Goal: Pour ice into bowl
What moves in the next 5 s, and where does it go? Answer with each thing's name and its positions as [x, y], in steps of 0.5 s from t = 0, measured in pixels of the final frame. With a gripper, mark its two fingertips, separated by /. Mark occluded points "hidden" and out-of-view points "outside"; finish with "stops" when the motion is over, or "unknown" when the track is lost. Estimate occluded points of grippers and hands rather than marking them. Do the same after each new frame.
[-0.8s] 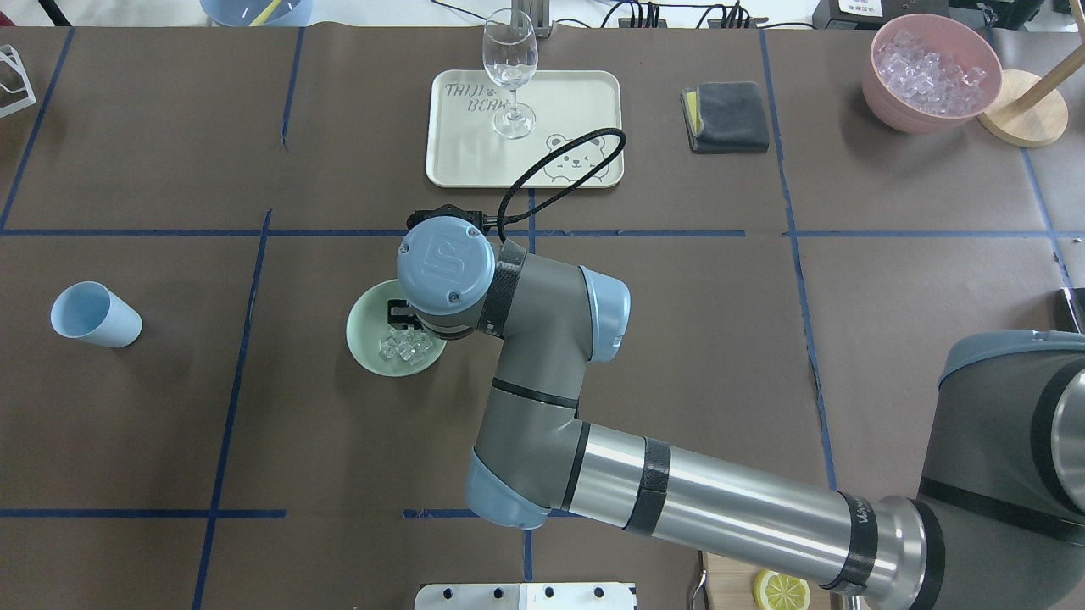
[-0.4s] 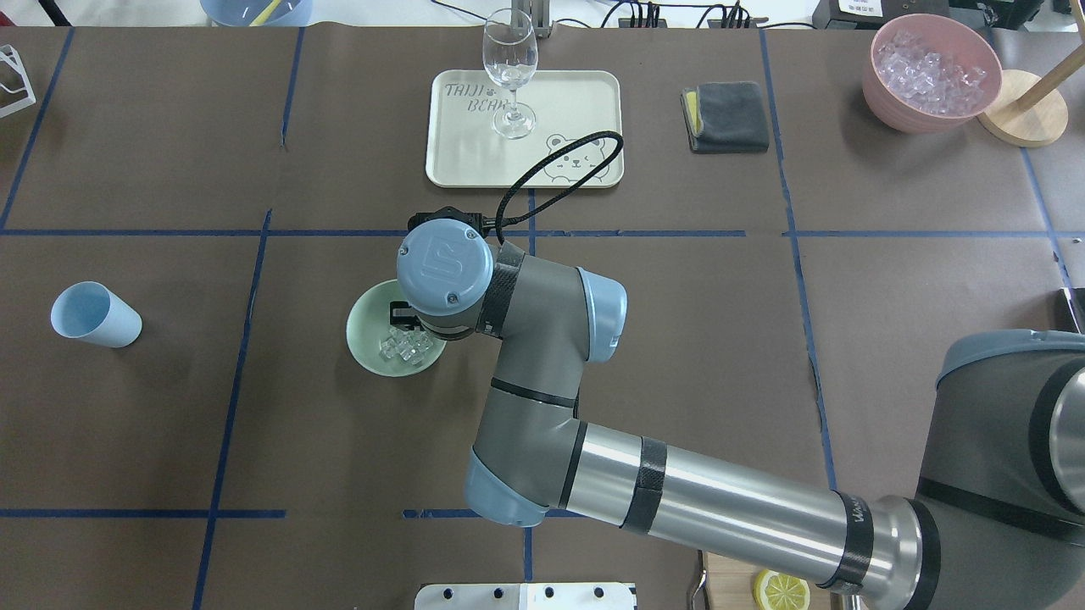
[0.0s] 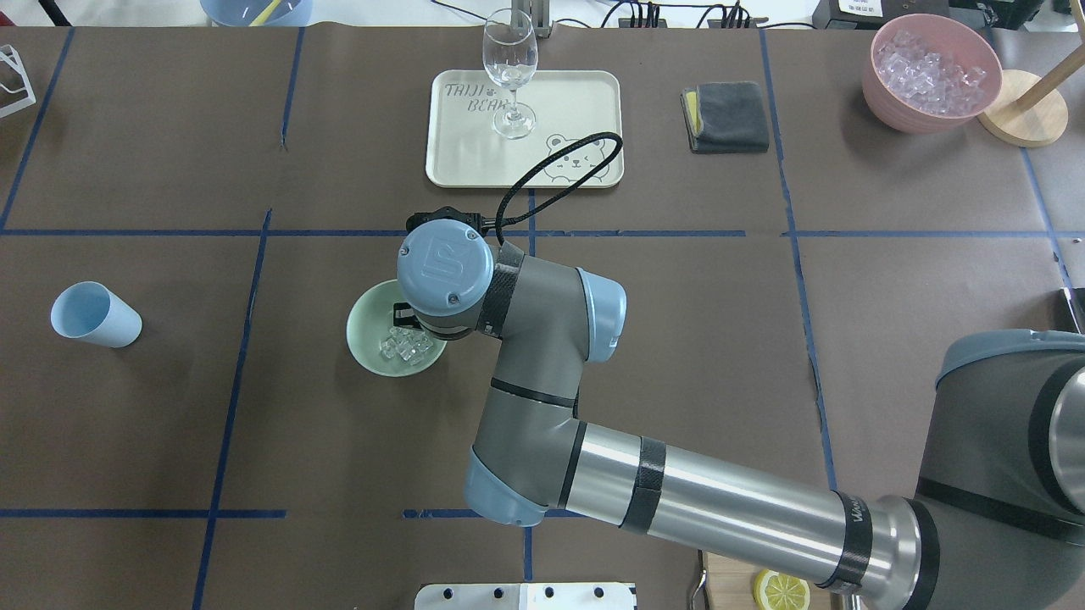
green bowl with ice: [397, 329] [391, 329] [420, 296] [538, 270] [732, 251] [871, 278] [924, 310] [927, 318] stops
robot's right gripper: [436, 326]/[460, 326] [440, 326]/[443, 326] [435, 298]/[438, 299] [592, 249]/[595, 249] [787, 230]/[790, 230] [926, 273]/[928, 273] [966, 309]/[968, 309] [963, 308]/[967, 307] [969, 285]/[1006, 277] outside outside

